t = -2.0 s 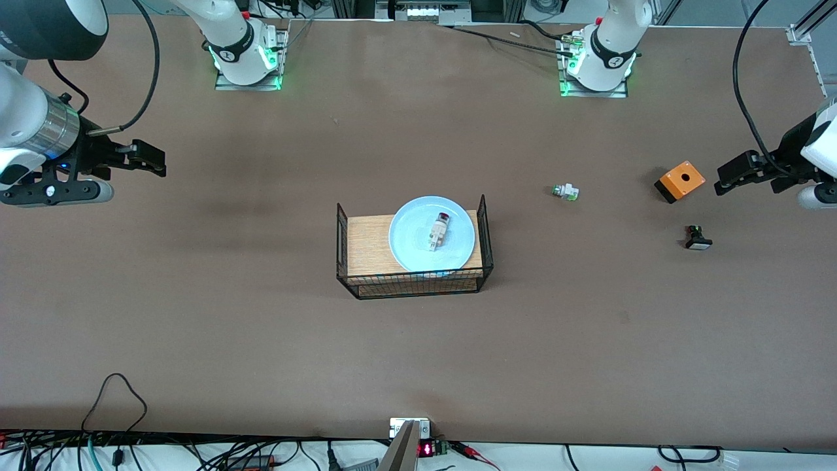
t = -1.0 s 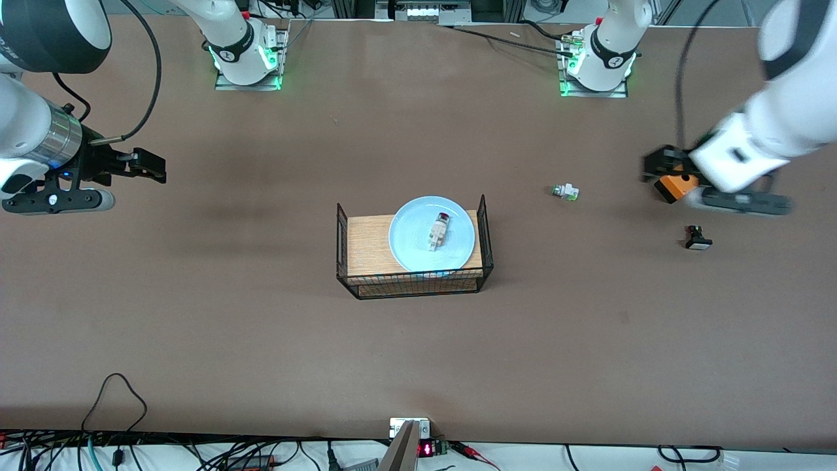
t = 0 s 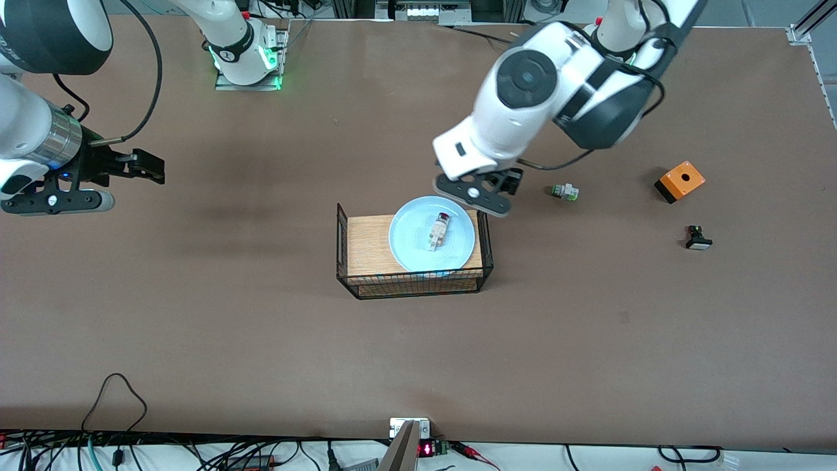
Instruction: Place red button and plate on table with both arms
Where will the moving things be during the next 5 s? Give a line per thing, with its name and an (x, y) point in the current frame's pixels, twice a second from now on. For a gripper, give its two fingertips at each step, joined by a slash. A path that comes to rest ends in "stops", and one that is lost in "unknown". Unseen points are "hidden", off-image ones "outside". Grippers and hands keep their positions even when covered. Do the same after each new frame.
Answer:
red button with white body: (438, 232) (438, 232) hidden hidden hidden hidden hidden hidden (629, 249) (649, 246) (674, 243)
robot's left gripper: (450, 175)/(492, 192) (418, 192)/(458, 209) (419, 219)/(457, 234) (419, 225)/(454, 240) (429, 235)/(445, 242) (430, 235)/(443, 241) (433, 225)/(448, 230) (478, 207)/(495, 210) (598, 254)/(615, 254) (687, 253)/(704, 252) (695, 245)/(712, 244)
robot's right gripper: (109, 182)/(160, 180) (135, 185)/(180, 182) (167, 200)/(208, 203) (188, 213)/(227, 220) (209, 211)/(244, 227) (241, 199)/(275, 219) (271, 184)/(302, 212) (311, 173)/(337, 207) (357, 197)/(377, 231) (374, 212)/(395, 244) (384, 217)/(405, 247)

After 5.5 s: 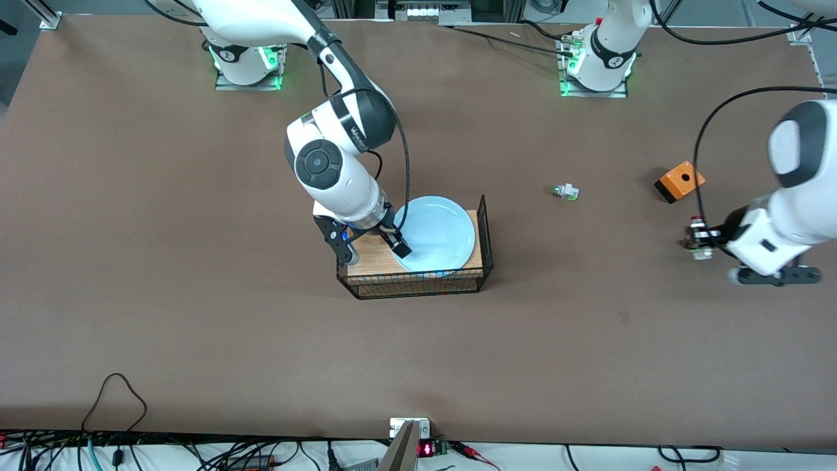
light blue plate: (433, 237) (438, 237) (443, 239) (435, 232) (421, 216) (407, 177) (360, 142) (273, 160) (209, 198) (204, 242) (218, 267)
red button with white body: (700, 239) (664, 236) (643, 230) (630, 230) (623, 230) stops
robot's left gripper: (692, 245)/(708, 245) (659, 241)/(673, 241) (635, 234)/(648, 234) (621, 235)/(633, 234) (613, 236)/(630, 236) (611, 235)/(645, 234) (647, 215)/(688, 215) (689, 205)/(737, 204) (715, 205)/(767, 203) (718, 205)/(771, 205) (727, 201)/(781, 199)
robot's right gripper: (384, 221)/(405, 249) (392, 225)/(405, 242) (406, 222)/(410, 227) (403, 214)/(404, 214) (390, 193)/(391, 194) (375, 148)/(376, 149) (327, 104)/(329, 104) (211, 147)/(213, 147) (164, 194)/(165, 194) (164, 249)/(165, 249) (186, 277)/(186, 276)

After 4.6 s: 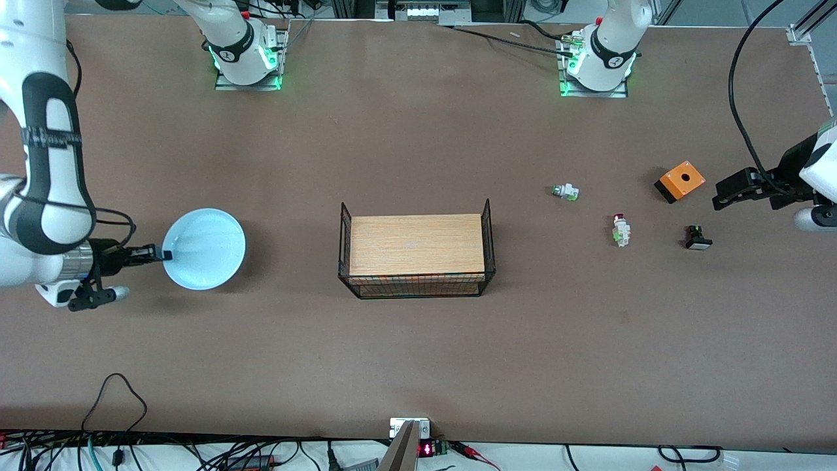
light blue plate: (204, 249) (220, 271) (222, 274) stops
robot's right gripper: (168, 255)/(169, 255) (188, 279)/(189, 278) (186, 284)/(187, 284) (183, 290)/(197, 285) (164, 303)/(189, 291) (141, 265)/(180, 260) (156, 234)/(204, 228) (143, 214)/(192, 212) (146, 205)/(193, 204) (147, 186)/(193, 184) (140, 189)/(185, 188)

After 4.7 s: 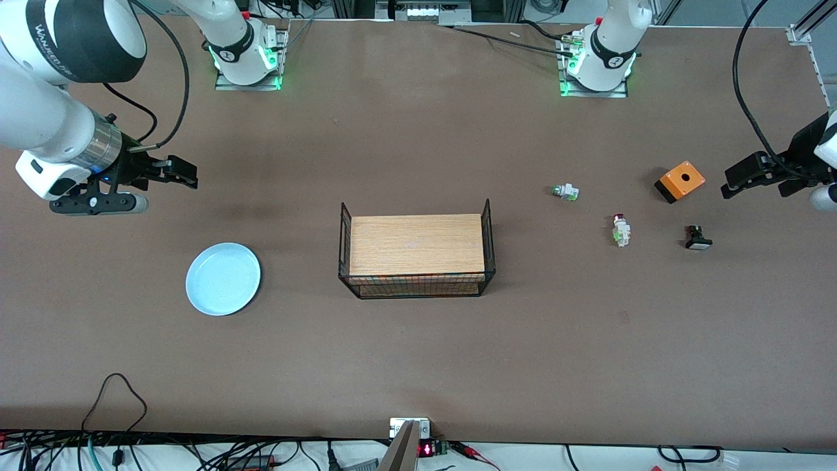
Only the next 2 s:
robot's right gripper: (147, 186)/(193, 185) (121, 190)/(166, 191) (96, 171)/(144, 171) (110, 157)/(158, 156) (112, 150)/(159, 148)

